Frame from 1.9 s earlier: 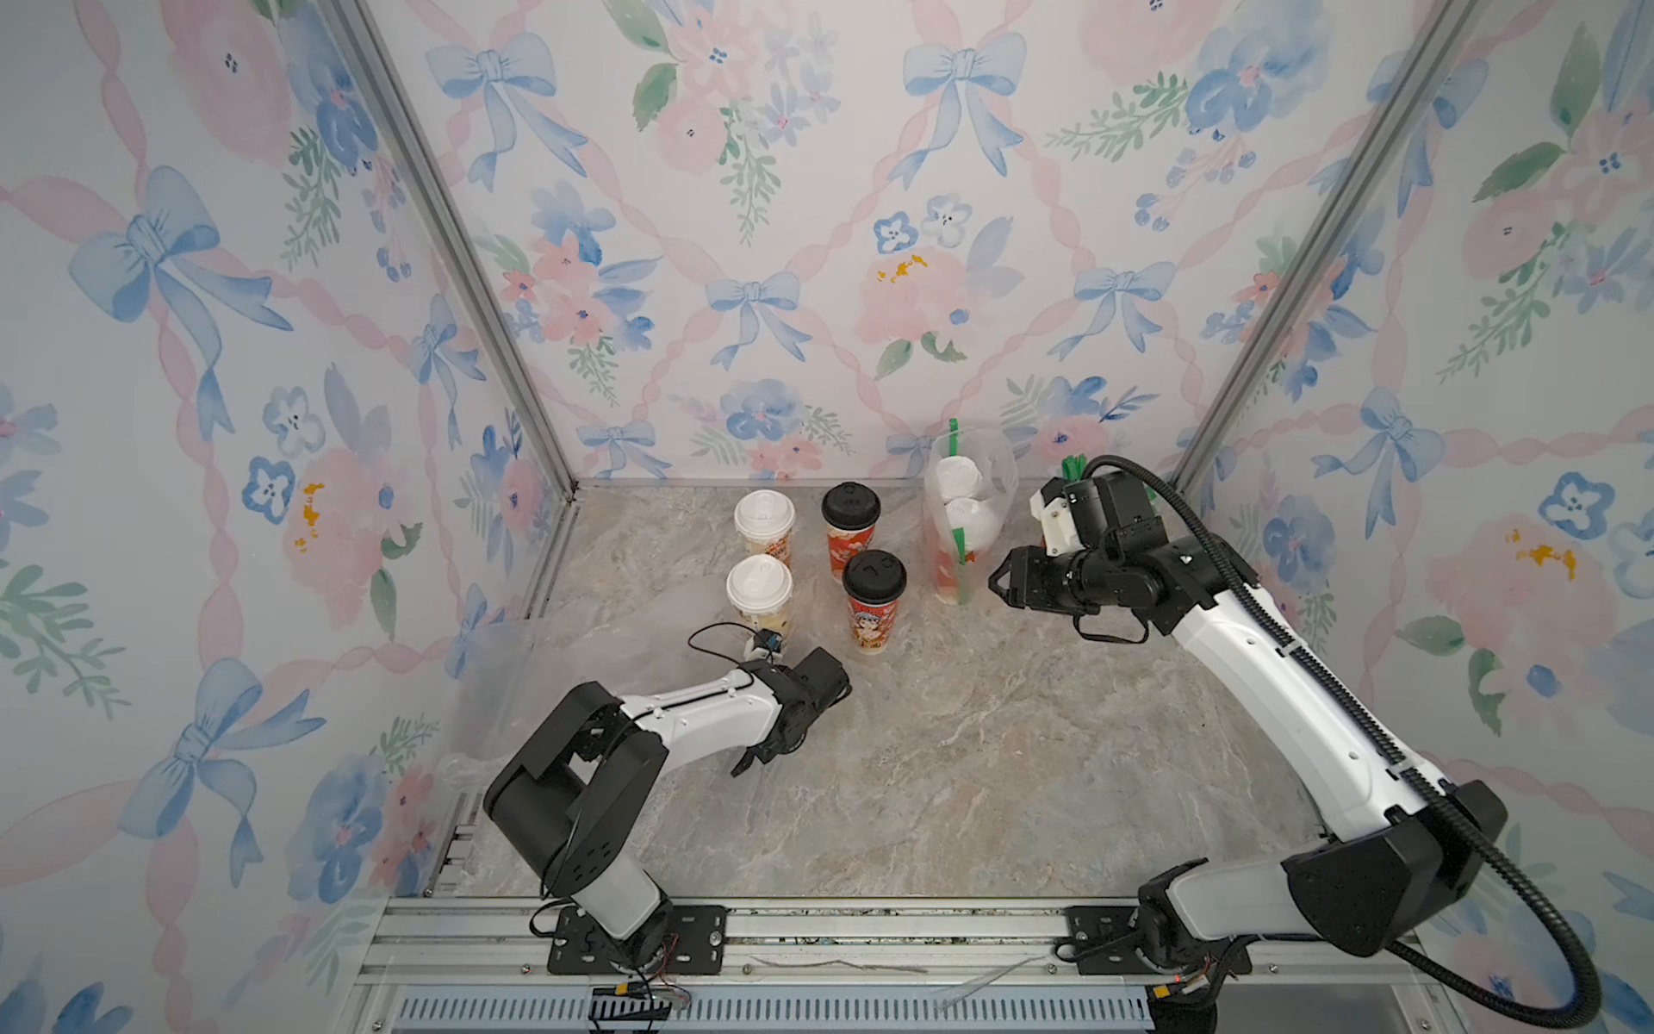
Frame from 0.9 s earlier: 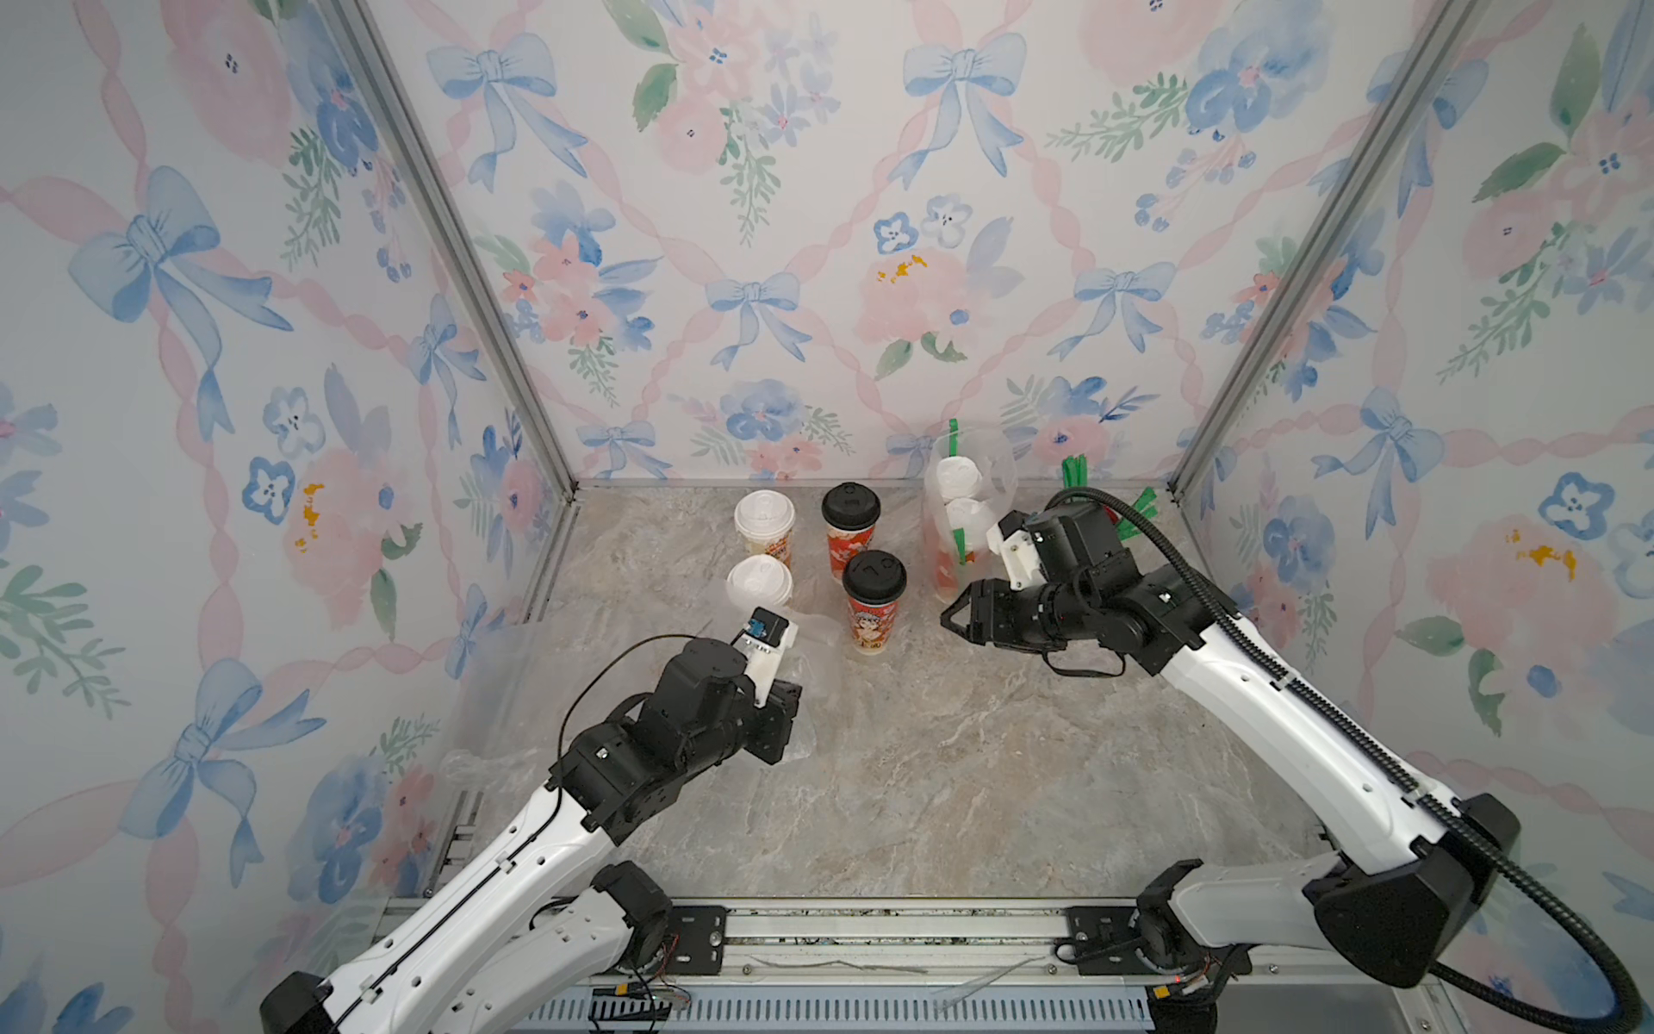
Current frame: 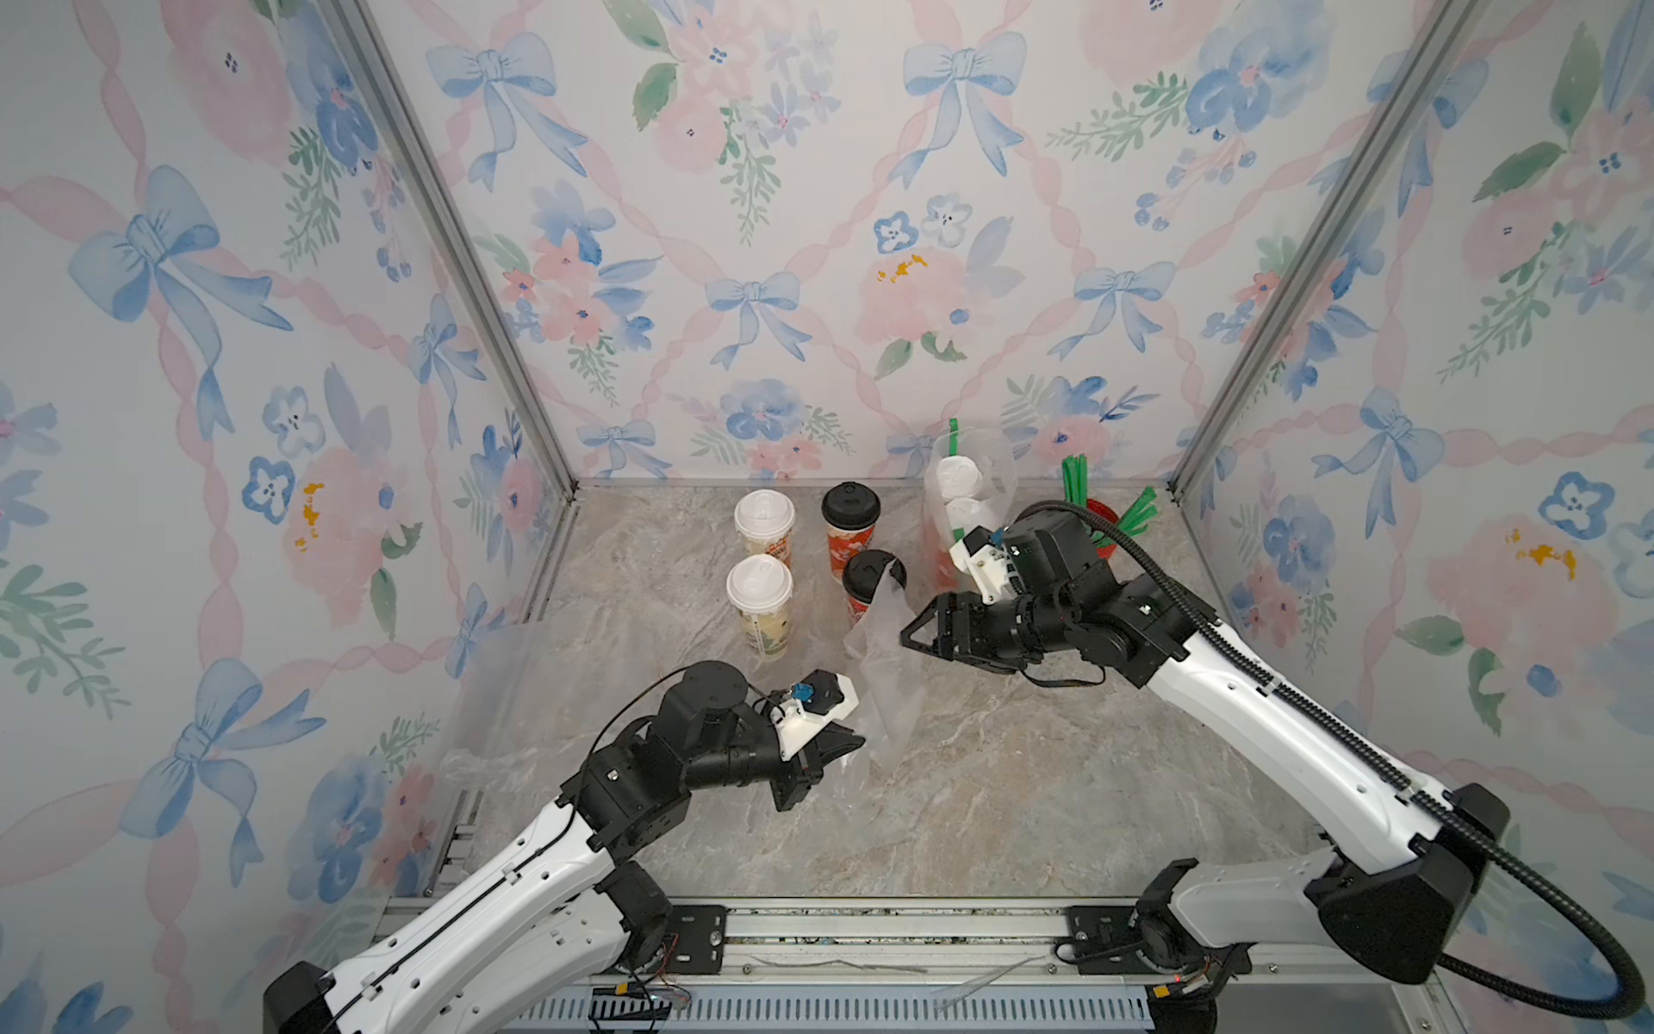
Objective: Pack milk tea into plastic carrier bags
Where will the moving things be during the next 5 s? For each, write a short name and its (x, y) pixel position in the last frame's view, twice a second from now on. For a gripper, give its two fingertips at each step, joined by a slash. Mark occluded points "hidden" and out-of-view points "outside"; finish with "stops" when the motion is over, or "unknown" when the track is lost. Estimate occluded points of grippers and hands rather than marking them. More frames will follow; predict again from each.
clear plastic carrier bag: (881, 670) (881, 670) (887, 655) (903, 649) (934, 671) (945, 688) (930, 688) stops
robot's left gripper: (862, 741)/(862, 742) (863, 741)/(863, 741) (854, 717)/(868, 753) (837, 650)/(873, 688) (831, 643)/(881, 690) (859, 657)/(919, 680) (856, 690)/(912, 702) (896, 704)/(902, 705) (915, 682)/(916, 682) stops
robot's right gripper: (902, 641)/(940, 651) (885, 679)/(924, 681) (911, 662)/(914, 662) (937, 648)/(938, 647) (957, 652)/(958, 652) (952, 665)/(952, 665) (943, 671)/(943, 671) (933, 673)/(956, 670) (919, 659)/(973, 651) (945, 690)/(1013, 673) (1020, 663)/(1044, 657)

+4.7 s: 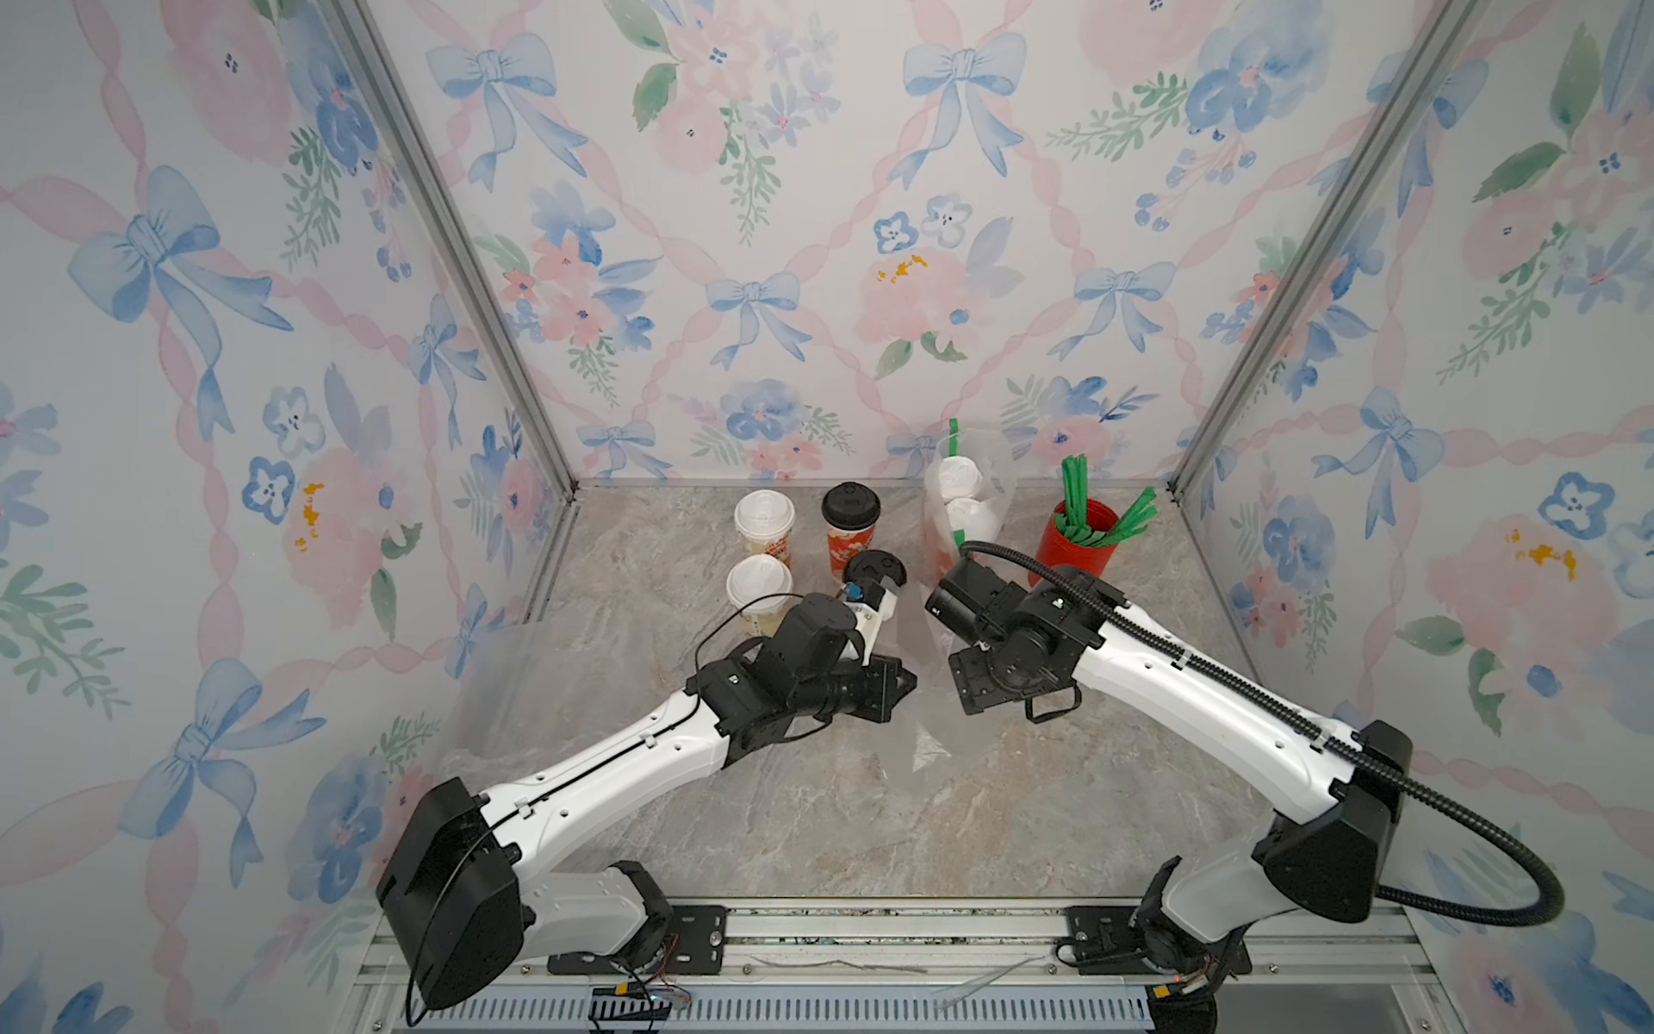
robot's left gripper: (915, 683)/(915, 683) (910, 686)/(910, 687) (913, 685)/(913, 685) (914, 683)/(914, 684) (867, 690)/(868, 690) (845, 654)/(888, 668) (866, 684)/(879, 689) (876, 670)/(877, 671) (875, 666)/(876, 666) (862, 647)/(862, 648) (856, 659)/(856, 659)
robot's right gripper: (974, 688)/(1031, 671) (1026, 663)/(1050, 657) (959, 671)/(1015, 673) (947, 669)/(955, 670) (982, 660)/(982, 660) (974, 658)/(974, 658) (974, 650)/(974, 650) (979, 661)/(979, 661) (978, 660)/(978, 660) (953, 672)/(953, 672) (955, 701)/(955, 701)

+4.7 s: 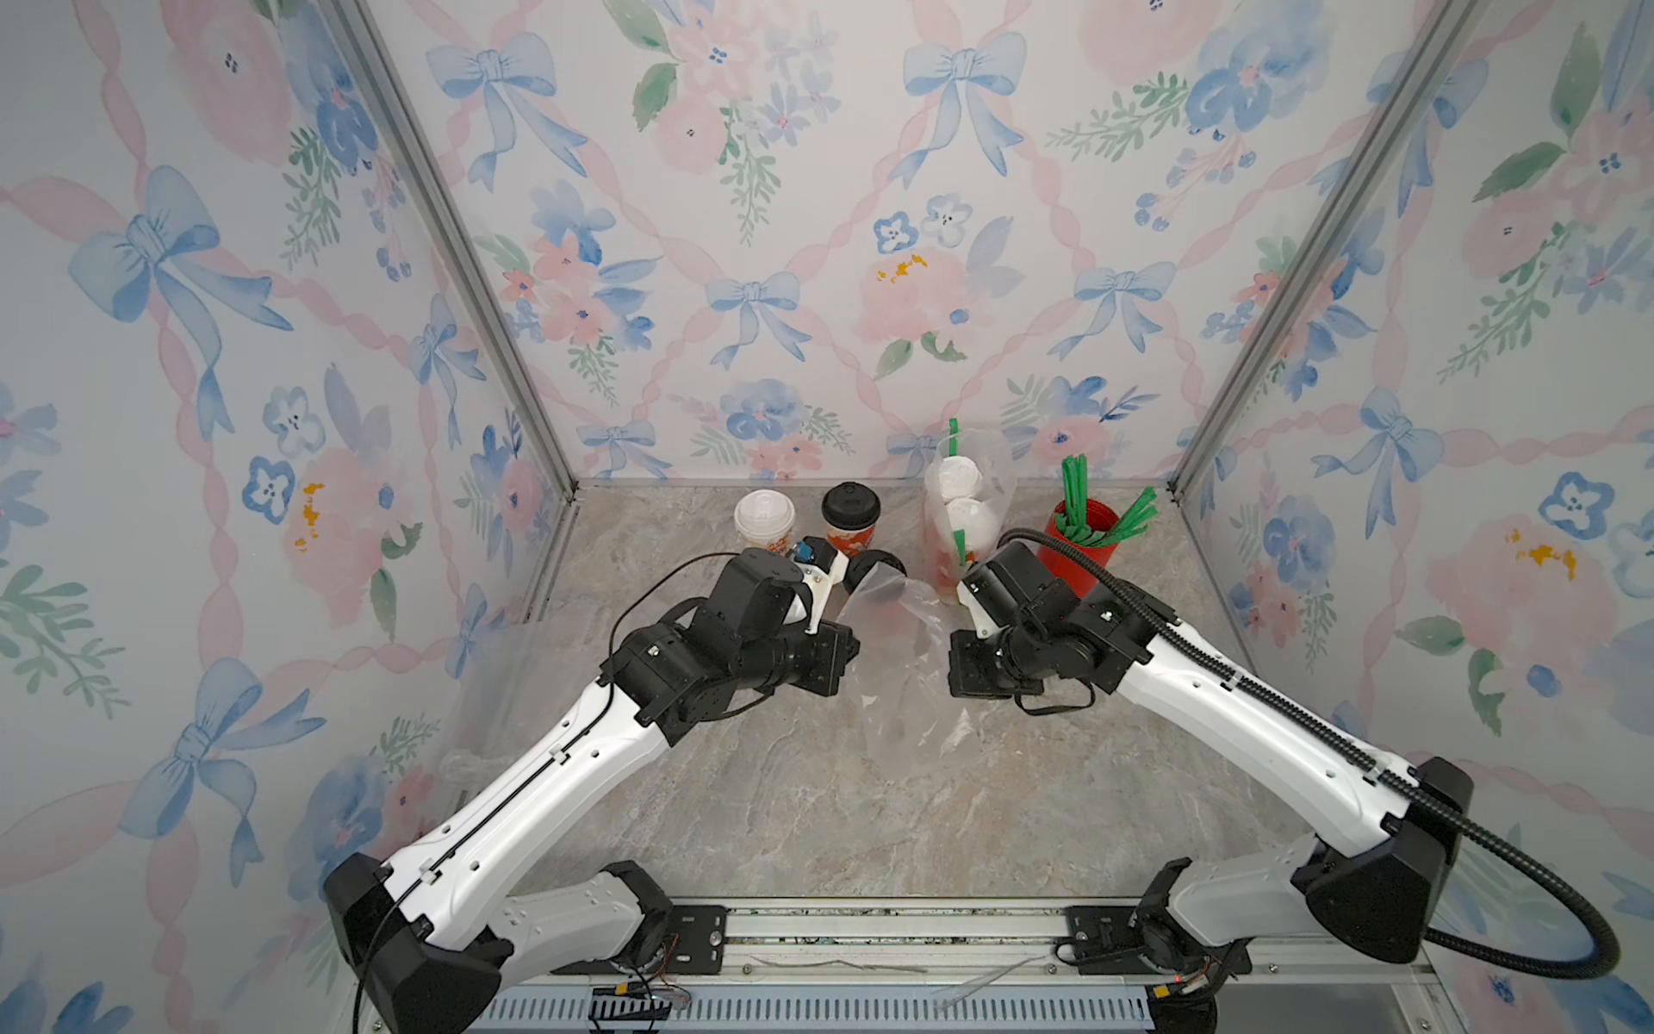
red patterned cup with black lid: (873, 600) (873, 600) (873, 600) (873, 600) (873, 600) (873, 600) (873, 600) (873, 600) (873, 600) (882, 580) (897, 548)
robot's left gripper: (858, 649)/(859, 649) (853, 665)/(853, 665) (828, 672)/(855, 679) (835, 670)/(840, 671) (836, 678)/(836, 678) (831, 686)/(832, 686) (830, 685)/(830, 685) (829, 684)/(829, 684) (828, 683)/(828, 683) (829, 681)/(829, 681) (837, 667)/(837, 667)
robot's right gripper: (951, 681)/(951, 681) (956, 706)/(957, 706) (921, 703)/(952, 704) (935, 670)/(971, 670) (913, 564)/(949, 559) (854, 562)/(901, 548) (845, 572)/(898, 556) (848, 579)/(896, 564) (851, 577)/(895, 564) (858, 557)/(903, 544) (890, 521)/(942, 506)

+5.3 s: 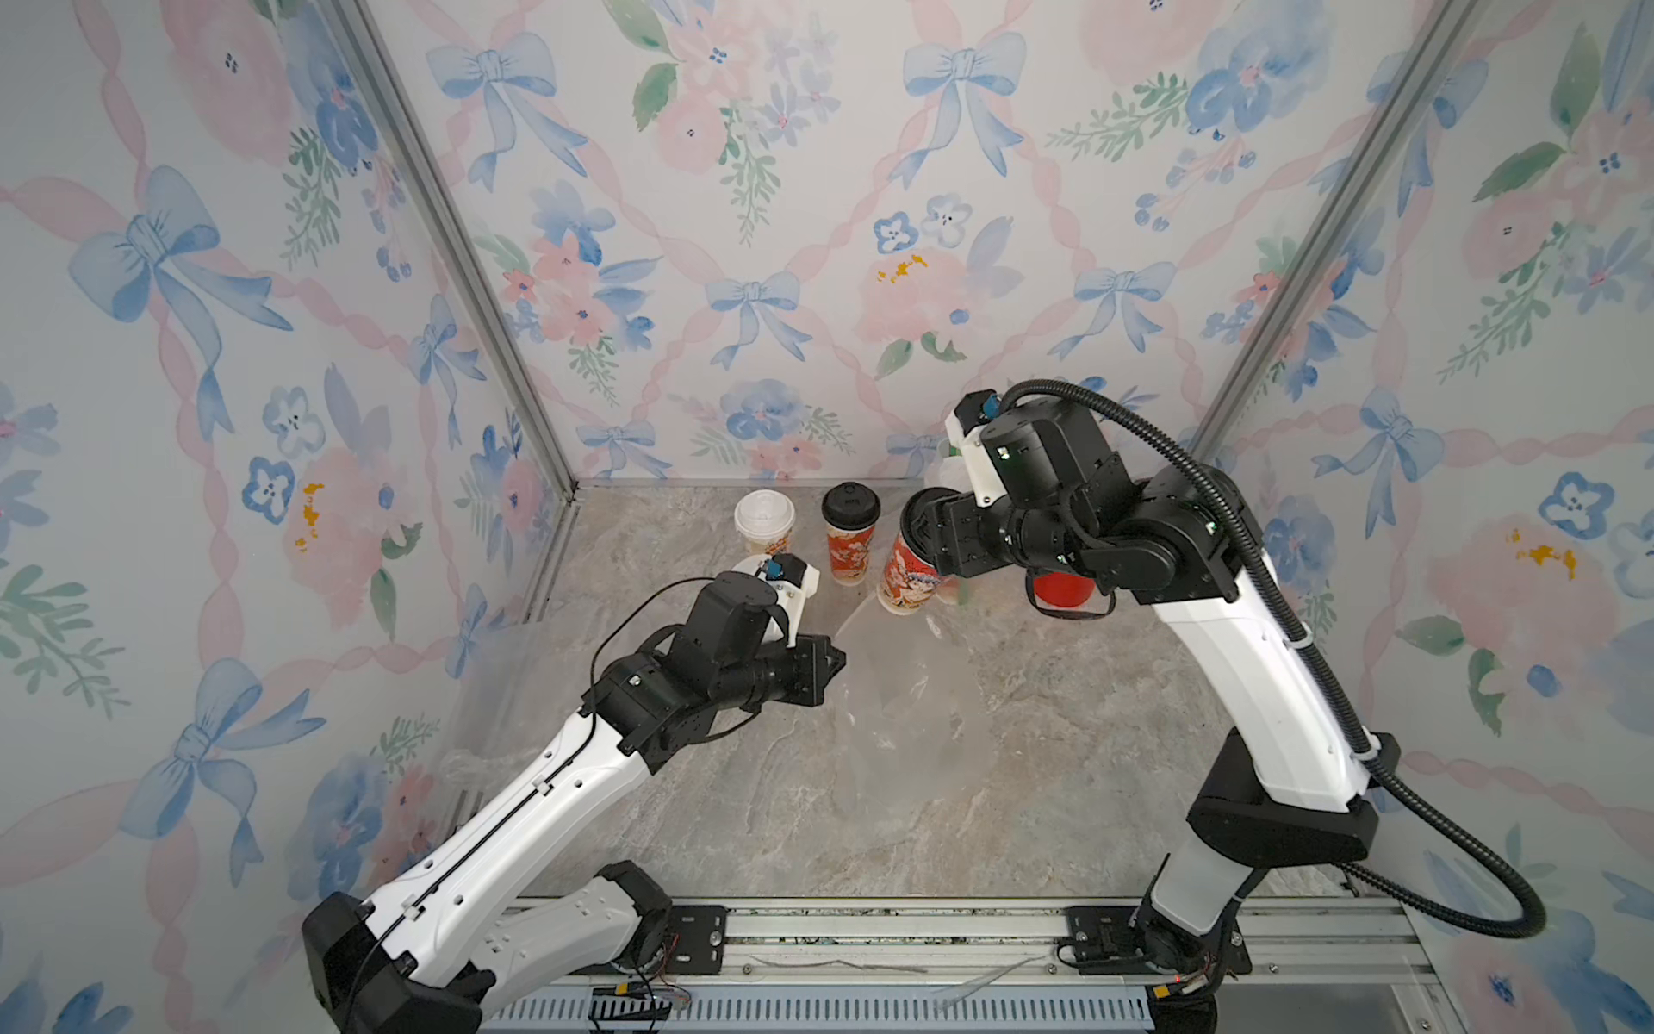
clear plastic carrier bag: (897, 675) (895, 678) (894, 678) (893, 675) (892, 670) (904, 665) (932, 660) (945, 666) (954, 675) stops
red patterned cup with black lid: (917, 553) (906, 596) (886, 620) (879, 632) (883, 642) (905, 637) (934, 632) (945, 634) stops
robot's left gripper: (844, 660)/(844, 660) (840, 663)/(840, 663) (839, 663)/(839, 663) (837, 659)/(837, 659) (833, 644)/(833, 644) (840, 645)/(841, 645) (875, 622)/(875, 622) (874, 624)/(903, 633) (878, 664)/(906, 673) (879, 689)/(894, 693) (885, 695)/(887, 695)
robot's right gripper: (919, 528)/(974, 512) (912, 569)/(967, 550) (874, 601)/(926, 582) (859, 611)/(909, 595) (856, 632)/(904, 617) (879, 635)/(926, 623) (920, 621)/(970, 614) (917, 602)/(980, 595) (911, 551)/(973, 544) (848, 537)/(901, 526) (834, 497)/(882, 486)

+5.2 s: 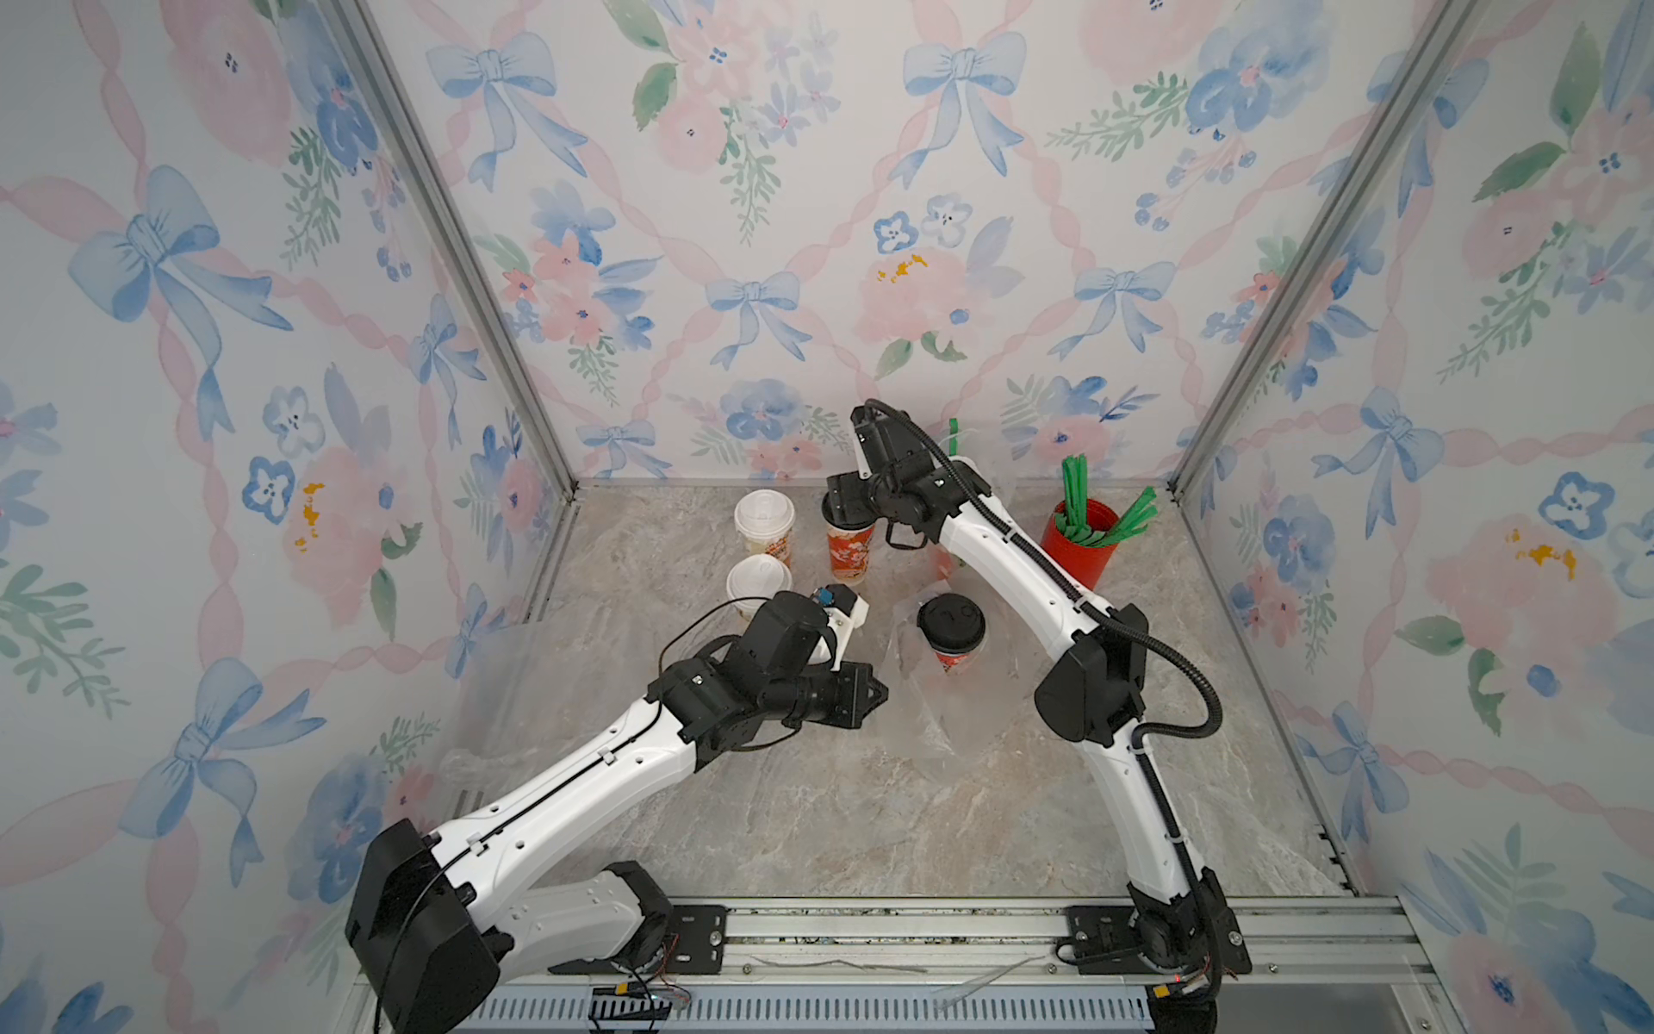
orange-red cup with black lid: (850, 530) (850, 530) (850, 530) (850, 530) (850, 530) (853, 531) (874, 517) (915, 508) (949, 552) (974, 614) (970, 651)
robot's right gripper: (834, 493)/(881, 482) (825, 492)/(873, 480) (826, 497)/(871, 485) (827, 500)/(871, 486) (827, 503)/(871, 489) (828, 504)/(868, 492) (852, 479)/(894, 467) (901, 461)/(951, 449) (954, 498)/(1010, 484) (965, 573)/(1020, 560) (954, 609)/(1006, 599)

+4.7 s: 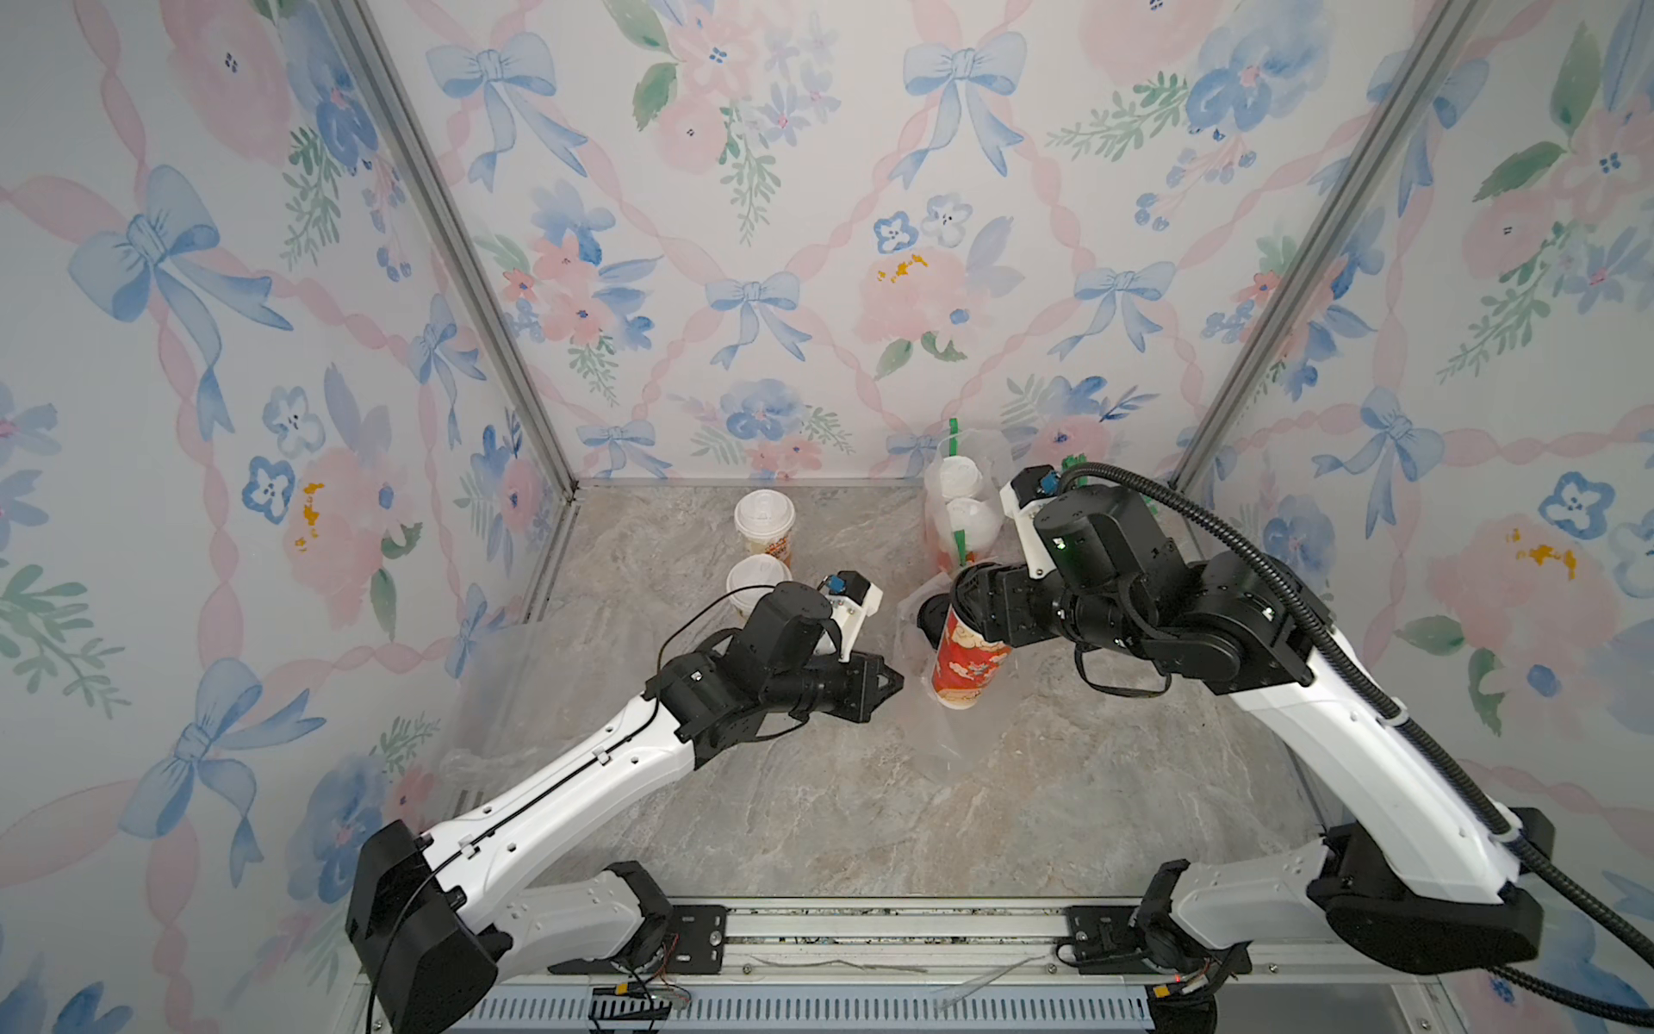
orange-red cup with black lid: (974, 636) (967, 665) (964, 693) (964, 688) (951, 690) (952, 699) (953, 701) (949, 705) (948, 714) stops
robot's right gripper: (964, 593)/(1017, 581) (950, 626)/(1001, 616) (949, 651)/(999, 642) (952, 647)/(1002, 640) (947, 647)/(997, 646) (939, 663)/(990, 660) (946, 665)/(998, 659) (944, 660)/(996, 656) (943, 680)/(994, 679) (938, 693)/(989, 688) (927, 699)/(994, 691)

